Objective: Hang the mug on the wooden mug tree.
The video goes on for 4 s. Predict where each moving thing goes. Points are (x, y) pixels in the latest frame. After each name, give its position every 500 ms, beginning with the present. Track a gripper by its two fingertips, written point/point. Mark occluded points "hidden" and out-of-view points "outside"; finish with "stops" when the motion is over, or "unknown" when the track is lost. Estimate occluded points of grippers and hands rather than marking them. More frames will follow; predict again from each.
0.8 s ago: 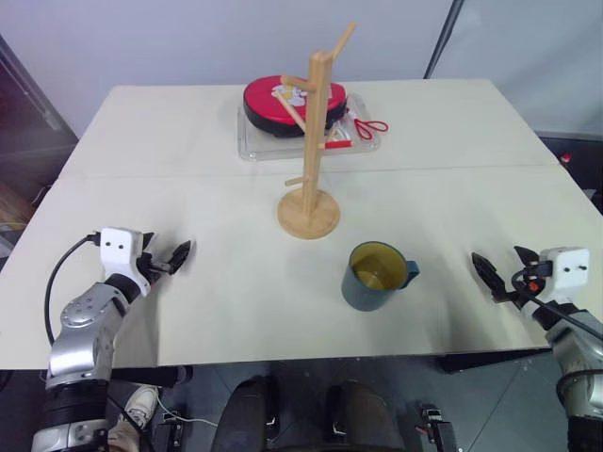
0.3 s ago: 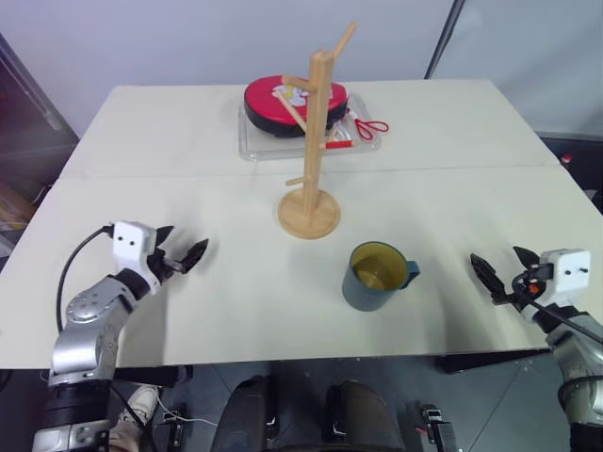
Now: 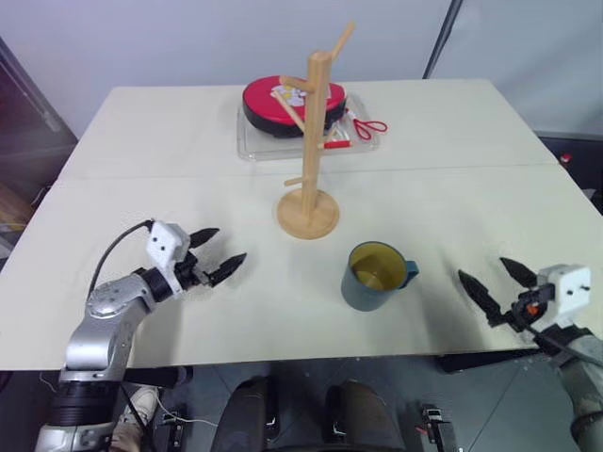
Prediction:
blue mug with yellow interior: (376, 276) (376, 276) (376, 276) (367, 275) (373, 280) (366, 232) (359, 184) (340, 176) (330, 180)
left gripper: (220, 229)/(247, 253) (261, 247)/(279, 285) (267, 245)/(284, 284) (266, 247)/(283, 287) (263, 244)/(281, 284) (254, 218)/(275, 256) (246, 192)/(270, 227) (243, 182)/(268, 217) (242, 177)/(268, 212)
right gripper: (458, 269)/(499, 257) (410, 289)/(447, 270) (397, 284)/(432, 261) (384, 274)/(415, 250) (394, 266)/(400, 260) (386, 210)/(391, 204) (378, 154)/(381, 148) (355, 143)/(358, 137) (339, 151)/(346, 133)

